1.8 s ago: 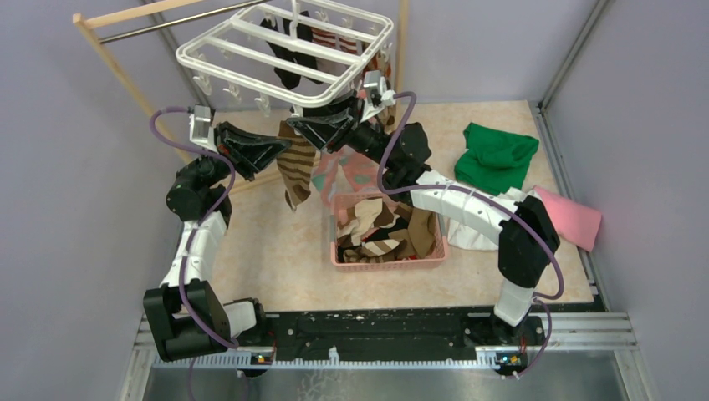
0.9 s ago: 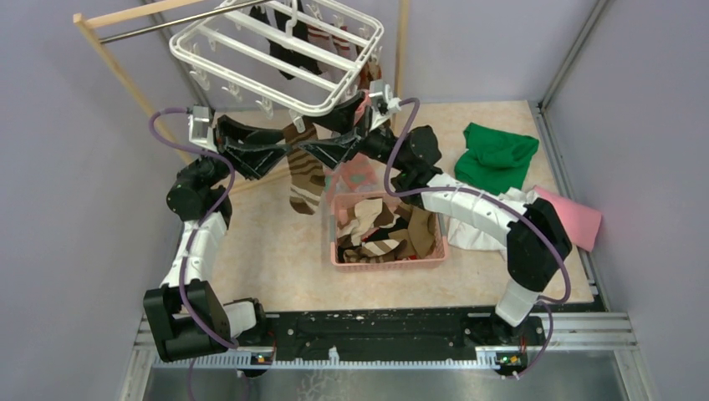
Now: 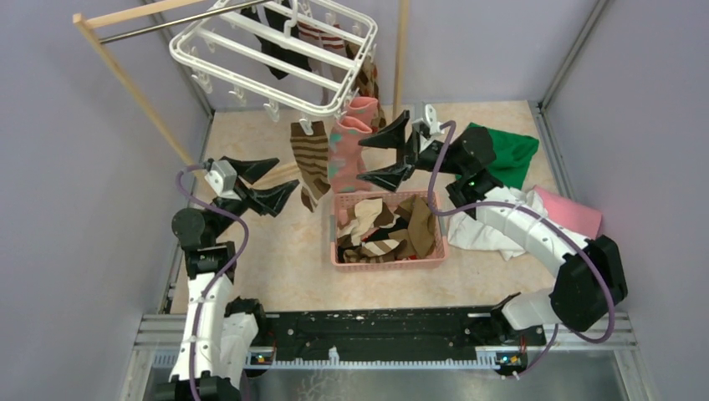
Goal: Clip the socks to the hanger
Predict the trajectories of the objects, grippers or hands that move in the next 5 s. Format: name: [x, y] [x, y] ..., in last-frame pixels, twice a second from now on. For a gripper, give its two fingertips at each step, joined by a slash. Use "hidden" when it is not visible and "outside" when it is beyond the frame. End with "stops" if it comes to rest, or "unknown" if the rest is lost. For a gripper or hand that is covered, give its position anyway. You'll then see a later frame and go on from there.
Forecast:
white clip hanger: [277, 51] [279, 52] [278, 51] [281, 51] [285, 51] stops
brown striped sock: [311, 163] [322, 160] [329, 156] [354, 156] [366, 151] [378, 145] [384, 141] [402, 127] [407, 121] [389, 128] [363, 152]
robot's left gripper: [278, 159]/[298, 179] [318, 159]/[327, 168] [331, 160]/[331, 160] [358, 157]/[358, 157] [377, 150]/[377, 150] [381, 151]/[381, 151] [380, 145]/[384, 151] [355, 153]/[369, 175] [331, 168]/[353, 192] [321, 172]/[345, 195] [316, 174]/[341, 196]
robot's right gripper: [356, 173]/[358, 142] [378, 178]/[383, 151] [386, 182]/[393, 155] [392, 174]/[402, 149] [388, 168]/[396, 141] [376, 144]/[382, 124] [381, 129]/[381, 128] [397, 112]/[398, 111] [409, 103]/[410, 102] [406, 107]/[410, 101] [404, 111]/[408, 103]

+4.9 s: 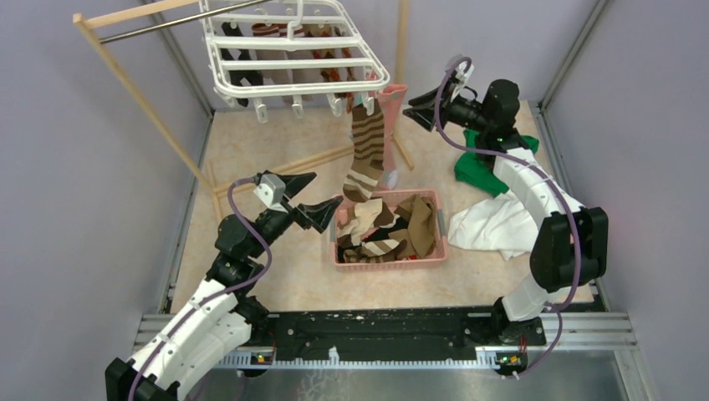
brown striped sock: [366, 152] [341, 153] [329, 156] [318, 159] [315, 162] [329, 157] [339, 155] stops
brown striped sock: [373, 250] [373, 250] [373, 250] [373, 250] [373, 250] [373, 250] [373, 250] [373, 247] [373, 238] [374, 230] [376, 221]
robot's left gripper: [316, 174]/[341, 196] [316, 173]/[341, 192] [326, 165]/[347, 180] [323, 162]/[347, 181] [302, 176]/[331, 196] [286, 193]/[316, 208] [284, 194]/[315, 208] [283, 196]/[314, 208] [284, 196]/[314, 209] [283, 196]/[314, 209] [304, 194]/[329, 218]
robot's right gripper: [404, 110]/[409, 102] [403, 128]/[407, 119] [405, 151]/[407, 142] [404, 183]/[405, 167] [397, 236]/[391, 223] [382, 260]/[376, 250] [377, 260]/[374, 255] [379, 263]/[376, 258] [379, 263]/[378, 262] [377, 232]/[376, 232] [375, 197]/[374, 196]

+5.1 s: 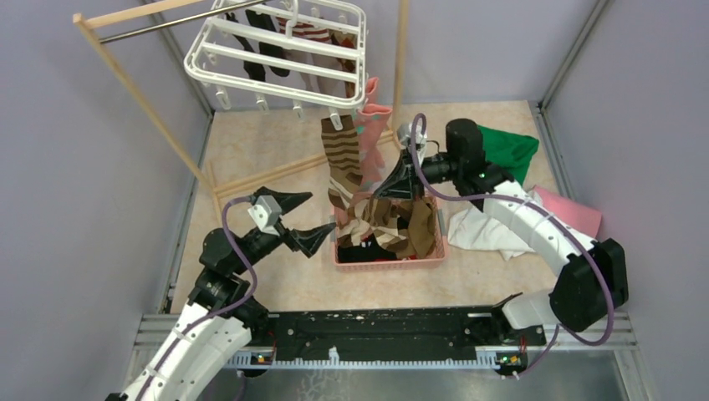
brown striped sock: [377, 219] [367, 209] [369, 205] [373, 204] [366, 214] [359, 226] [358, 227] [359, 226] [358, 216] [359, 216] [351, 216]
robot's left gripper: [312, 194]/[335, 222] [333, 187]/[348, 223] [348, 180]/[365, 214] [365, 184]/[372, 194] [357, 195]/[358, 197] [354, 212]/[354, 215] [360, 217]/[360, 219] [336, 191]/[349, 227] [334, 185]/[347, 210] [344, 184]/[351, 202] [344, 192]/[344, 192]
robot's right gripper: [374, 195]/[374, 194] [371, 180]/[371, 179] [370, 171]/[370, 171] [369, 169]/[369, 169] [372, 172]/[373, 166] [380, 214]/[370, 184] [364, 214]/[358, 200] [361, 196]/[361, 195] [361, 186]/[361, 185] stops

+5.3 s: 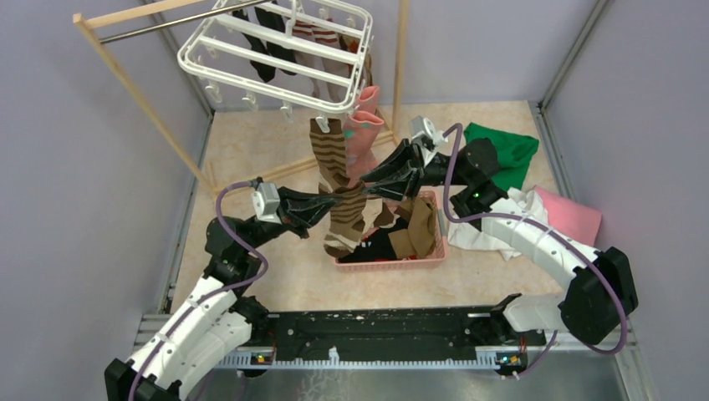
brown striped sock: [346, 218] [341, 218] [336, 218] [336, 219] [339, 216] [342, 212] [343, 210] [344, 206] [363, 197] stops
robot's left gripper: [341, 196]/[341, 196] [330, 202]/[330, 202] [328, 200]/[328, 200] [327, 197]/[327, 197] [327, 197]/[327, 197] [321, 192]/[321, 192] [320, 191]/[320, 191] [290, 173]/[313, 203] [288, 147]/[313, 169] [274, 140]/[289, 164] [268, 117]/[280, 134]
robot's right gripper: [361, 188]/[360, 179] [362, 189]/[360, 170] [344, 194]/[342, 176] [340, 195]/[339, 185] [337, 195]/[334, 181] [335, 190]/[332, 175] [332, 187]/[330, 181] [329, 182]/[329, 181] [355, 164]/[355, 163] [365, 170]/[365, 168] [362, 175]/[362, 174]

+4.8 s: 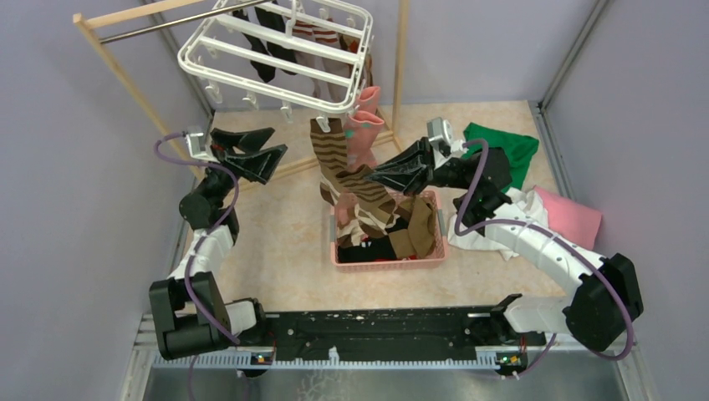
robot's left gripper: [271, 128]/[283, 144] [271, 104]/[283, 122] [282, 95]/[293, 117] [282, 89]/[294, 112] [285, 86]/[296, 107] [287, 84]/[297, 105] [290, 88]/[295, 101] [291, 87]/[296, 101] [290, 86]/[297, 102] [285, 85]/[291, 102] [284, 88]/[289, 104]

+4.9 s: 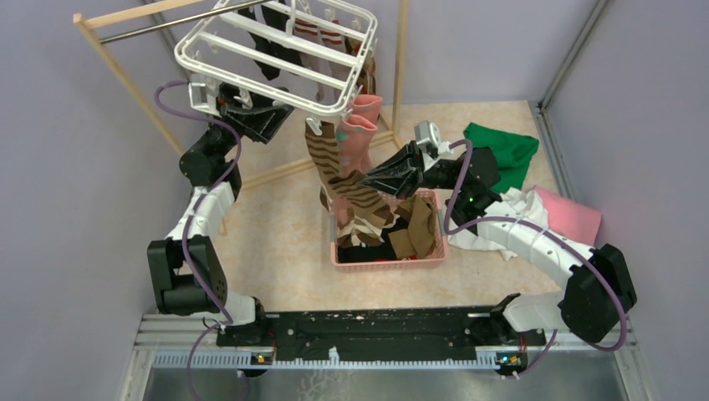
brown striped sock: [364, 203] [364, 203] [360, 203] [335, 199] [323, 175] [319, 170] [315, 164] stops
robot's right gripper: [355, 179]/[355, 178] [355, 179]/[355, 178] [354, 180]/[354, 179] [321, 172]/[321, 171] [309, 153]/[309, 152] [301, 138]/[302, 137] [299, 140]/[299, 139] stops

